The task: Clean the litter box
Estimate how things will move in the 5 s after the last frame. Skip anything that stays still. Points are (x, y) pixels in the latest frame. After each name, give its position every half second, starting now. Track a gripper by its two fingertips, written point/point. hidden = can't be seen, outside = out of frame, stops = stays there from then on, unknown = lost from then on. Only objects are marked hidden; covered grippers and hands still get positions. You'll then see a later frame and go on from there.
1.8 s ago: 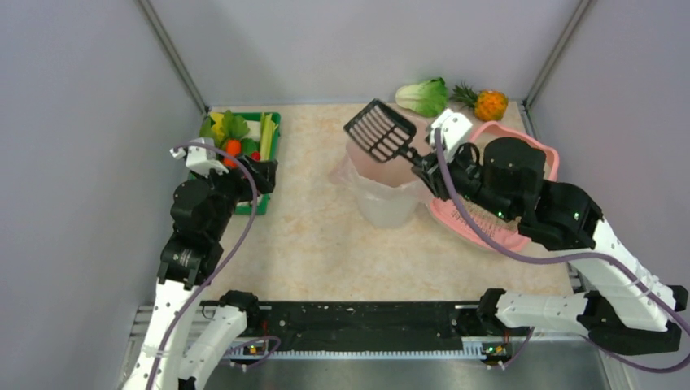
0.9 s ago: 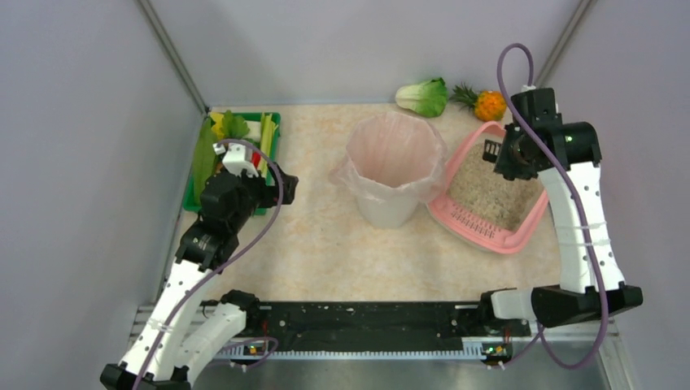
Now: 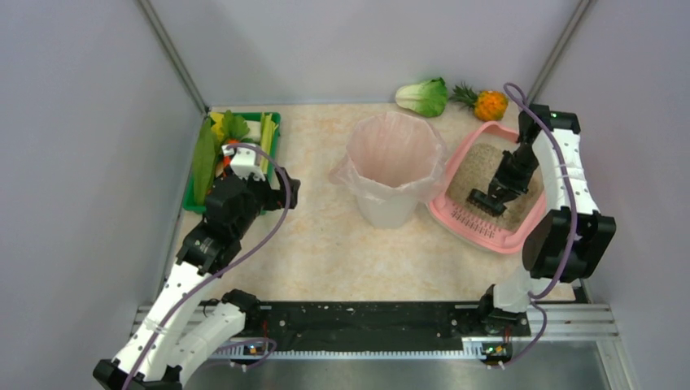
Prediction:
black slotted litter scoop: (489, 199) (495, 207) (498, 209) (496, 198) (497, 187) (496, 177) (493, 176) (493, 179) (498, 174) (503, 171) (504, 168)
robot's right gripper: (489, 202)/(495, 205) (494, 207)/(501, 211) (490, 222)/(496, 225) (489, 211)/(495, 214) (492, 204)/(498, 205) (491, 192)/(497, 193) (489, 192)/(496, 193) (491, 200)/(497, 201) (497, 195)/(503, 196) stops

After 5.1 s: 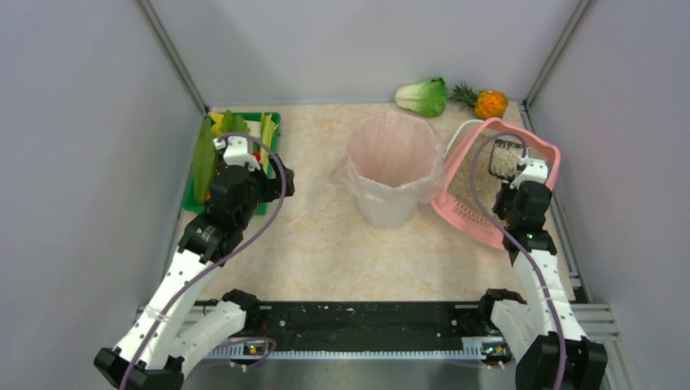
black slotted litter scoop: (505, 167) (506, 165) (509, 160) (513, 162) (509, 163) (504, 165) (499, 167) (500, 169) (498, 170) (500, 168) (503, 152)
robot's left gripper: (259, 177)/(291, 171) (257, 177)/(289, 172) (253, 177)/(286, 171) (247, 184)/(280, 178) (244, 187)/(278, 180) (242, 192)/(275, 185) (241, 194)/(274, 187) (242, 194)/(275, 187) (243, 190)/(276, 183) (243, 186)/(277, 178) (243, 182)/(277, 175)
robot's right gripper: (501, 194)/(507, 195) (502, 192)/(509, 193) (504, 187)/(511, 188) (513, 191)/(521, 191) (509, 192)/(516, 192) (502, 193)/(510, 193) (501, 194)/(508, 194) (500, 196)/(508, 196) (500, 196)/(507, 197) (499, 197)/(506, 198) (504, 180)/(511, 181)

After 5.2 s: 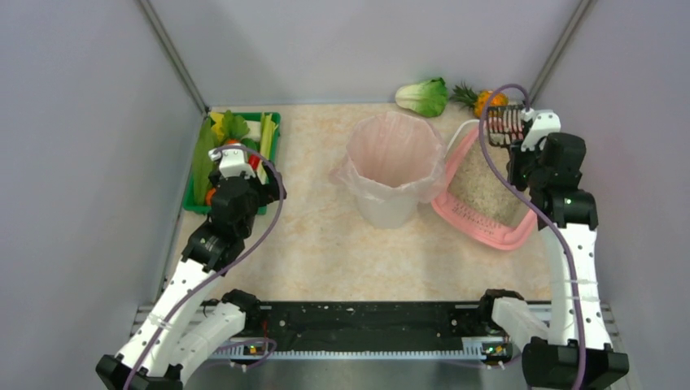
black slotted litter scoop: (508, 135) (477, 105) (437, 118) (413, 126) (406, 134) (400, 138) (403, 129) (403, 130) (414, 121) (433, 98) (467, 98)
robot's right gripper: (511, 164)/(519, 164) (487, 136)/(495, 134) (452, 141)/(458, 135) (451, 147)/(453, 140) (439, 143)/(438, 136) (427, 146)/(424, 139) (432, 135)/(429, 128) (433, 137)/(430, 130) (443, 132)/(442, 125) (454, 127)/(458, 120) (482, 133)/(491, 128)

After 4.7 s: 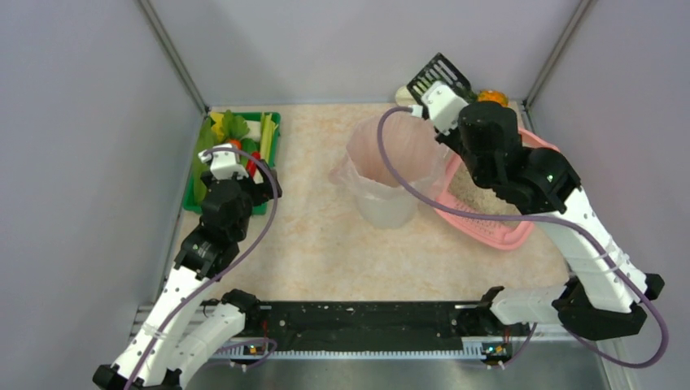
black slotted litter scoop: (442, 87) (489, 107) (507, 137) (502, 173) (500, 198) (503, 197) (507, 188) (508, 182) (507, 177) stops
robot's right gripper: (469, 126)/(476, 119) (501, 139)/(510, 138) (511, 166)/(518, 170) (494, 183)/(499, 188) (490, 203)/(494, 208) (492, 205)/(496, 210) (499, 198)/(504, 203) (499, 199)/(505, 202) (499, 193)/(504, 196) (497, 190)/(502, 193) (494, 195)/(500, 199)

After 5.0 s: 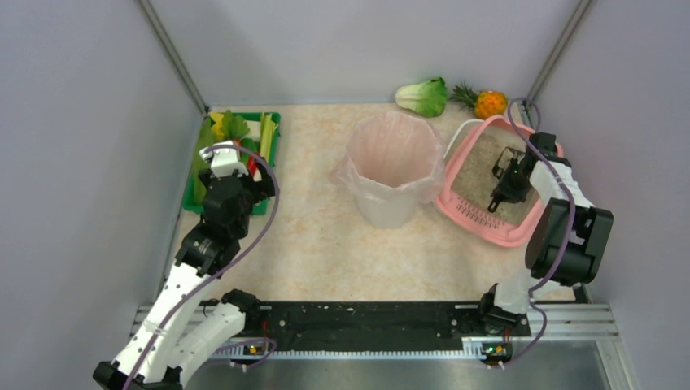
black slotted litter scoop: (506, 172) (502, 165) (501, 163) (504, 166) (506, 168) (506, 166) (508, 165) (512, 157) (510, 132) (479, 112) (428, 111)
robot's left gripper: (234, 176)/(269, 169) (238, 177)/(273, 169) (240, 177)/(274, 170) (240, 177)/(274, 170) (241, 177)/(275, 170) (242, 177)/(277, 170) (245, 176)/(279, 169) stops
robot's right gripper: (494, 196)/(499, 199) (492, 189)/(498, 192) (486, 190)/(491, 193) (491, 195)/(496, 197) (491, 196)/(496, 199) (491, 195)/(496, 198) (495, 195)/(501, 197) (502, 187)/(508, 190) (502, 167)/(509, 169) (479, 148)/(487, 148) (438, 151)/(445, 149)

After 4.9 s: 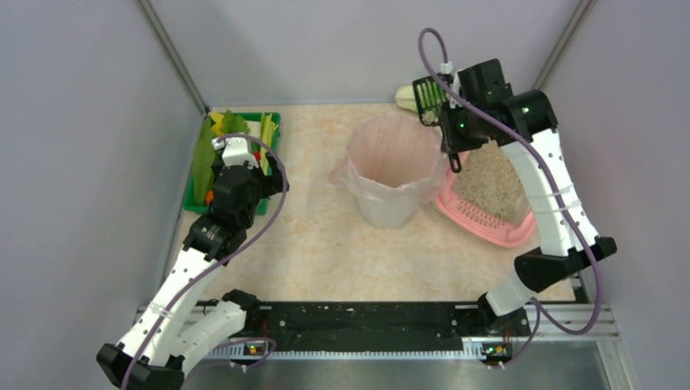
black slotted litter scoop: (434, 110) (403, 114) (415, 123) (418, 128) (402, 136) (410, 132) (404, 130) (399, 128) (377, 132) (341, 184) (343, 210)
robot's left gripper: (248, 172)/(282, 166) (248, 172)/(282, 166) (247, 172)/(281, 166) (246, 174)/(280, 168) (246, 175)/(280, 168) (246, 175)/(280, 168) (246, 175)/(280, 168) (246, 175)/(280, 168) (247, 177)/(281, 169) (239, 188)/(272, 179) (278, 186)/(302, 183)
robot's right gripper: (445, 148)/(452, 147) (433, 156)/(440, 151) (453, 152)/(456, 146) (456, 145)/(458, 138) (442, 148)/(443, 141) (449, 144)/(450, 137) (442, 143)/(444, 137) (434, 155)/(439, 148) (414, 163)/(419, 156) (378, 210)/(380, 203) (381, 228)/(383, 221)

